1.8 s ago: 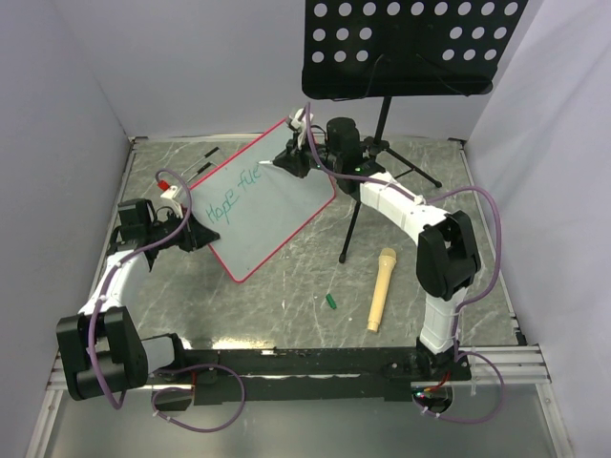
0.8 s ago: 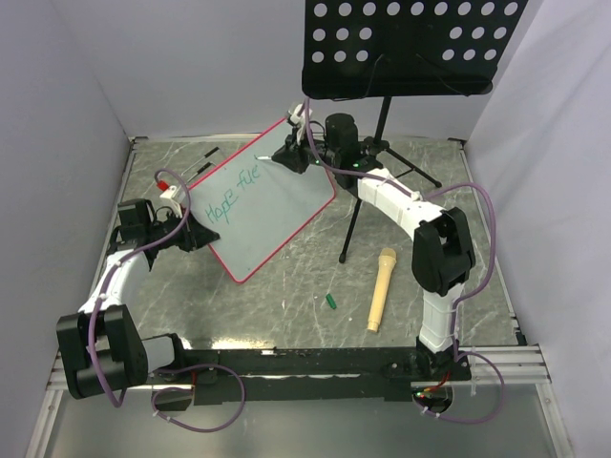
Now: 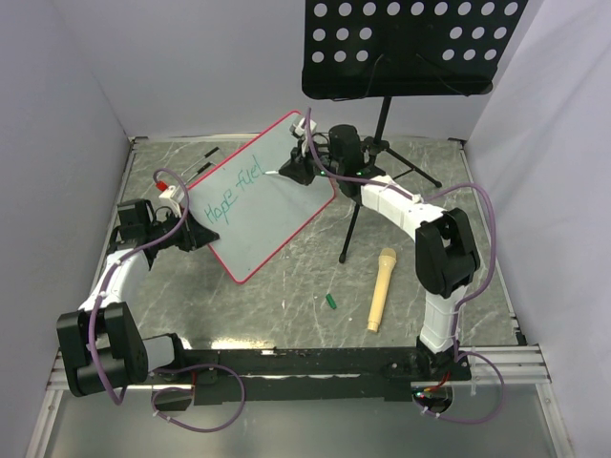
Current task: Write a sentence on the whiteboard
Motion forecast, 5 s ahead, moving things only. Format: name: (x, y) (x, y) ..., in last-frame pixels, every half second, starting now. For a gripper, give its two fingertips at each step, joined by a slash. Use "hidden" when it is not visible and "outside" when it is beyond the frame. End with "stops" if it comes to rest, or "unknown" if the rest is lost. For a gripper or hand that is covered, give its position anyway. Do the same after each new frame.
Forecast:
white marker pen: (285, 172) (289, 164) (286, 154) (285, 156) (285, 157) (284, 158) (284, 162) (285, 165) (288, 166) (290, 167) (291, 170)
robot's right gripper: (280, 170)/(281, 169) (284, 163)/(286, 161) (281, 151)/(283, 150) (281, 155)/(283, 153) (280, 155)/(281, 154) (278, 157)/(280, 155) (278, 161)/(279, 160) (280, 164)/(281, 162) (284, 164)/(285, 162) stops

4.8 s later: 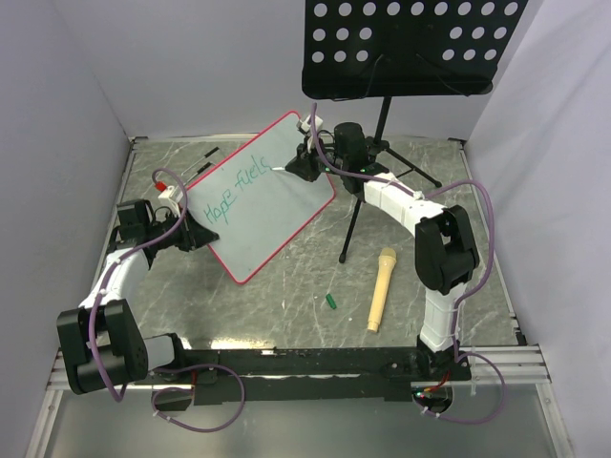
white marker pen: (291, 169) (290, 171) (291, 169) (295, 168) (299, 166) (300, 161) (300, 156) (299, 153) (297, 148) stops
robot's right gripper: (286, 167)/(287, 166) (284, 170)/(285, 169) (284, 159)/(285, 158) (295, 162)/(296, 160) (295, 164)/(296, 162) (296, 161)/(297, 159) (296, 155)/(297, 154) (294, 148)/(295, 146) stops

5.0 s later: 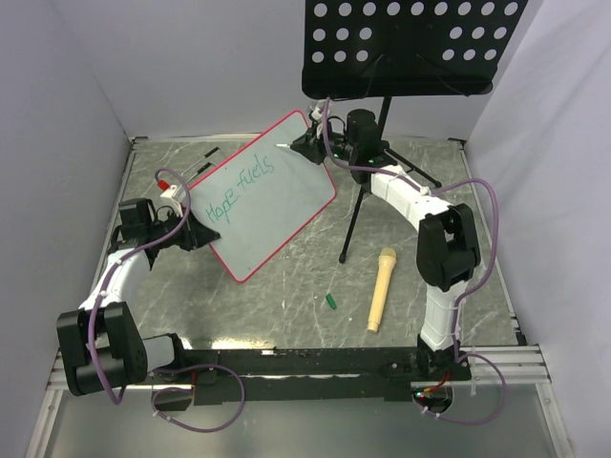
white marker pen: (295, 147) (294, 148) (297, 162) (297, 159) (296, 156) (296, 154) (297, 155) (298, 155) (300, 154) (302, 158) (304, 161)
robot's right gripper: (290, 146)/(291, 144) (288, 146)/(289, 144) (291, 161)/(292, 159) (293, 164)/(294, 162) (291, 152)/(292, 150) (291, 153)/(292, 151) (292, 154)/(293, 152) (292, 154)/(293, 152) (296, 151)/(298, 149) (297, 156)/(298, 154) (299, 161)/(300, 159)

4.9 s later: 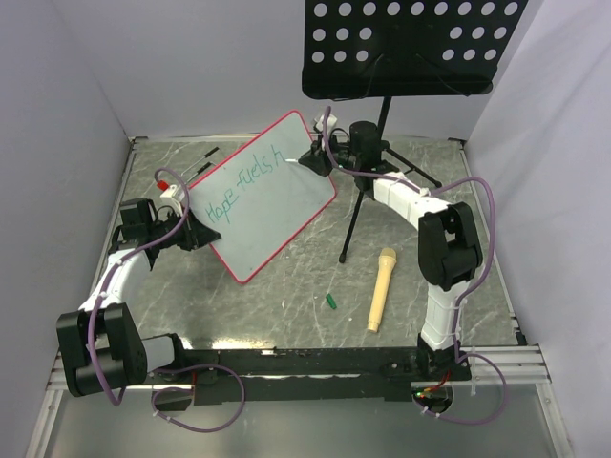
white marker pen: (304, 161) (306, 157) (309, 154) (311, 152) (310, 151) (311, 150) (312, 149) (312, 148) (310, 145) (308, 144) (307, 148)
robot's left gripper: (218, 235)/(219, 235) (216, 233)/(217, 233) (210, 225)/(211, 225) stops
robot's right gripper: (299, 161)/(300, 159) (301, 154)/(302, 153) (307, 153)/(308, 151) (307, 149)/(309, 147) (307, 148)/(308, 147) (306, 148)/(307, 146) (307, 146)/(309, 144) (308, 144)/(309, 142) (306, 141)/(308, 140) (302, 141)/(304, 140) (300, 145)/(302, 143)

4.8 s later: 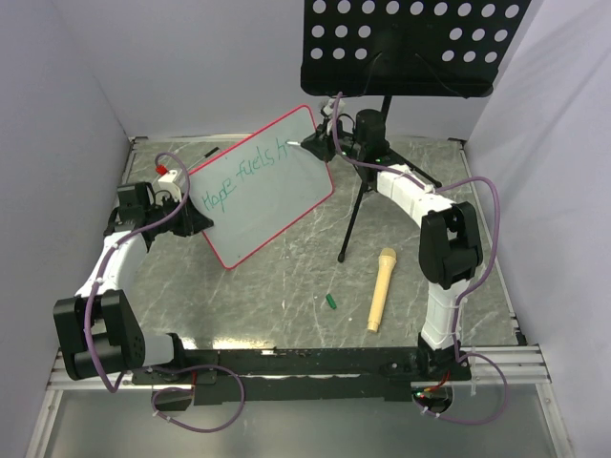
white marker pen: (306, 146) (307, 153) (308, 155) (309, 151) (310, 146) (310, 141) (311, 143) (314, 149) (324, 148) stops
robot's right gripper: (301, 144)/(302, 142) (301, 151)/(302, 150) (304, 153)/(305, 152) (309, 149)/(310, 147) (307, 142)/(308, 141) (306, 138)/(308, 137) (307, 141)/(308, 139) (311, 150)/(312, 148) (321, 145)/(323, 143) (322, 145)/(324, 143) (312, 144)/(313, 142)

